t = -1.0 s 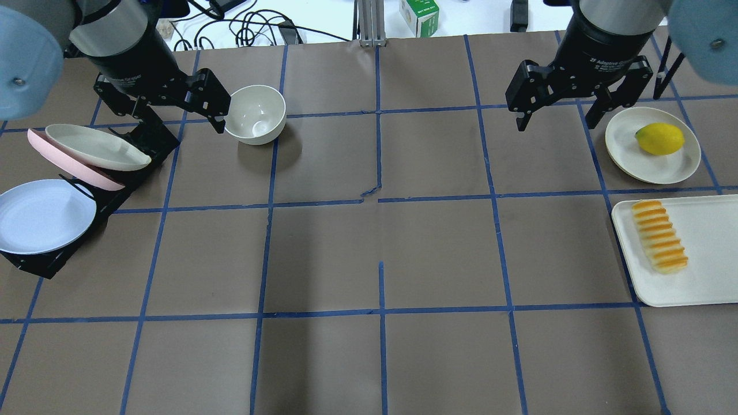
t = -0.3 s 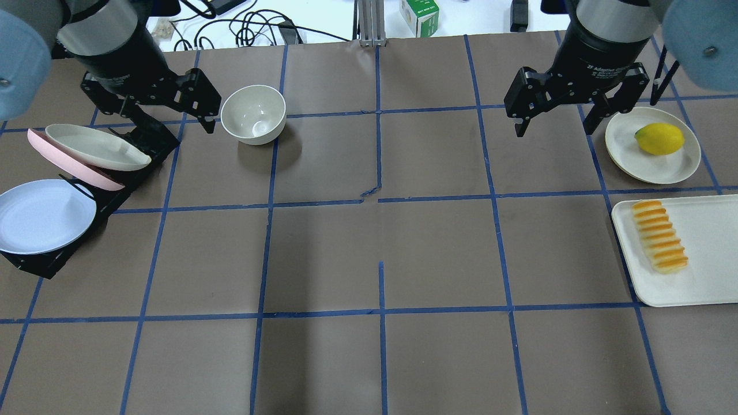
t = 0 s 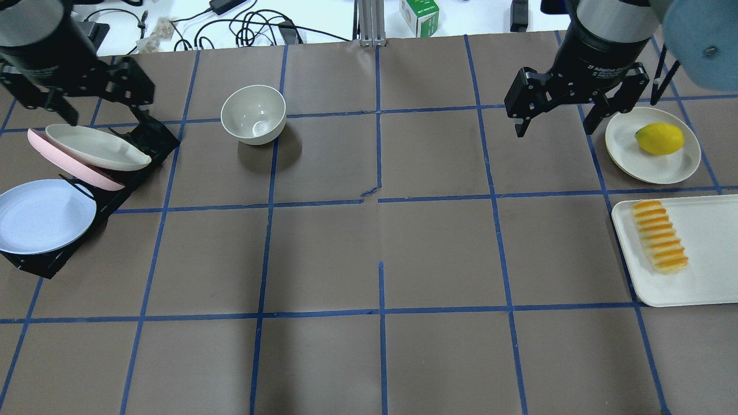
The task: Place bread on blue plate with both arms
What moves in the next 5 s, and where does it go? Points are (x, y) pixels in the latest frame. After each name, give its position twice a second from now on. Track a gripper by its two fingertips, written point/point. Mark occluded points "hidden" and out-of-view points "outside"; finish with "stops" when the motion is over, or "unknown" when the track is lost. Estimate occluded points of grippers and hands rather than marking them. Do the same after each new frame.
blue plate: (44, 216) (44, 216) (44, 216) (44, 216) (44, 216) (43, 217) (42, 219) (16, 218) (50, 218) (198, 202) (331, 190)
ridged yellow bread: (660, 235) (660, 235) (660, 235) (660, 235) (660, 235) (660, 235) (660, 235) (664, 232) (642, 208) (601, 189) (551, 185)
robot's left gripper: (75, 119)/(140, 116) outside outside outside outside/(10, 217) outside outside outside outside (146, 210)/(146, 210) (301, 208)/(301, 208)
robot's right gripper: (521, 132)/(584, 131) (587, 138)/(650, 140) (643, 163)/(699, 159) (661, 212)/(707, 206) (651, 228)/(694, 224) (645, 230)/(687, 228) (644, 235)/(677, 234) (657, 228)/(664, 228) (637, 205)/(644, 205) (595, 180)/(601, 180) (542, 176)/(548, 176)

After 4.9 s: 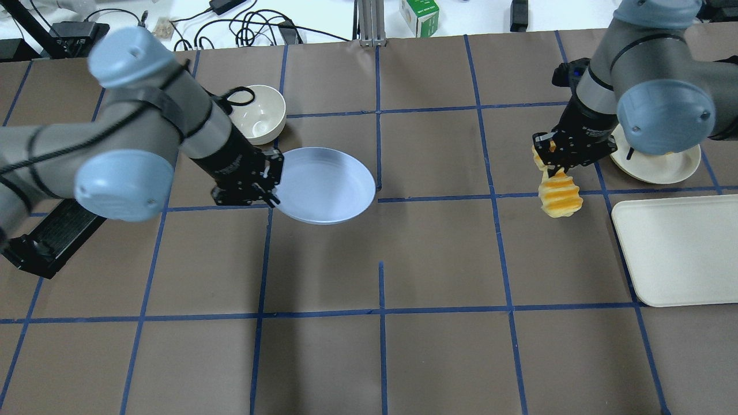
blue plate: (322, 184) (360, 204) (386, 218) stops
ridged yellow bread: (556, 184) (539, 187) (508, 189) (446, 190) (394, 201) (376, 218) (380, 228) (382, 226) stops
robot's left gripper: (274, 202)/(274, 202) (334, 226)/(334, 226) (341, 221)/(348, 218) (290, 192)/(328, 176) (227, 171)/(276, 167) (167, 139)/(224, 142) (164, 128)/(221, 132) (155, 124)/(212, 126) (159, 126)/(217, 123) stops
robot's right gripper: (551, 176)/(556, 176) (534, 177)/(539, 177) (504, 179)/(510, 179) (444, 173)/(449, 174) (385, 189)/(390, 189) (376, 207)/(381, 208) (379, 218)/(385, 219) (368, 214)/(397, 220) (369, 192)/(411, 202) (432, 150)/(480, 161) (501, 129)/(557, 137)

